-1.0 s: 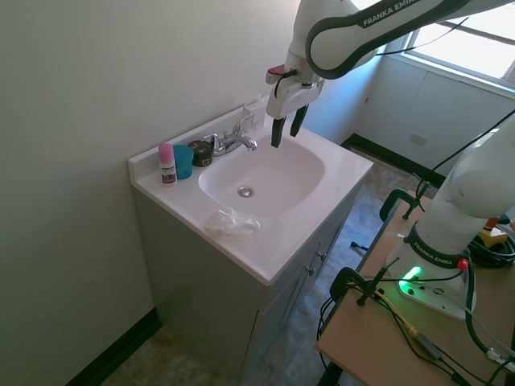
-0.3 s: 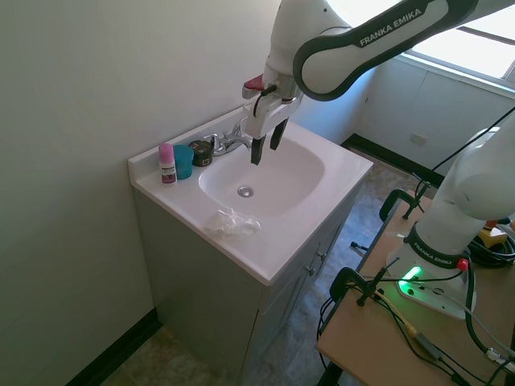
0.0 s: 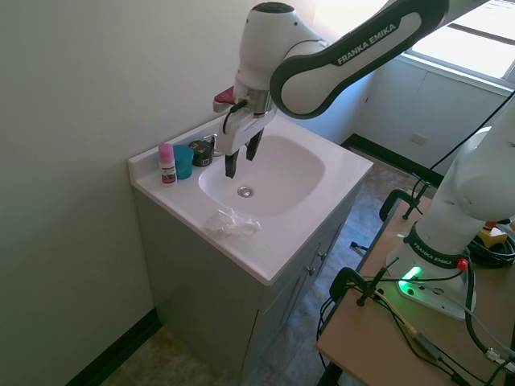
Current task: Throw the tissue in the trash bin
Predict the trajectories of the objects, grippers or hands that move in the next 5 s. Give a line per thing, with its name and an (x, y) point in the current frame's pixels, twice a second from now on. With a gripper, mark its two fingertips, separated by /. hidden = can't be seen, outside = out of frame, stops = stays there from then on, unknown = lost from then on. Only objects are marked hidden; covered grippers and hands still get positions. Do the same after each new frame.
crumpled white tissue: (232, 224) (232, 224) (231, 223) (223, 217) (219, 210) (215, 203) (227, 137) (284, 60) (314, 50) (309, 85) (307, 106)
robot gripper: (230, 178)/(249, 160) (211, 215)/(230, 194) (208, 228)/(229, 207) (208, 225)/(224, 210) (207, 211)/(218, 200) (205, 197)/(212, 189) (221, 128)/(226, 123) (284, 52)/(290, 51) (317, 44)/(321, 44) (313, 81)/(316, 81) (308, 105)/(312, 106)

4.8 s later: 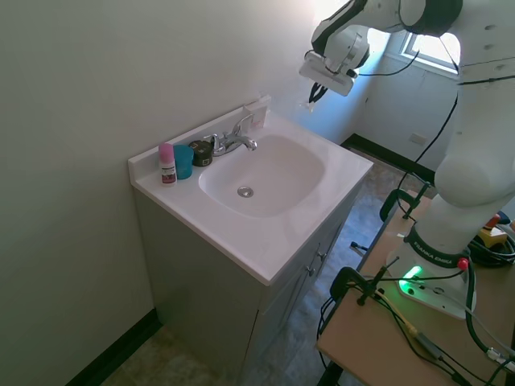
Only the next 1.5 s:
robot gripper: (310, 103)/(313, 103) (306, 108)/(311, 110) (301, 114)/(308, 116) (299, 117)/(307, 121)

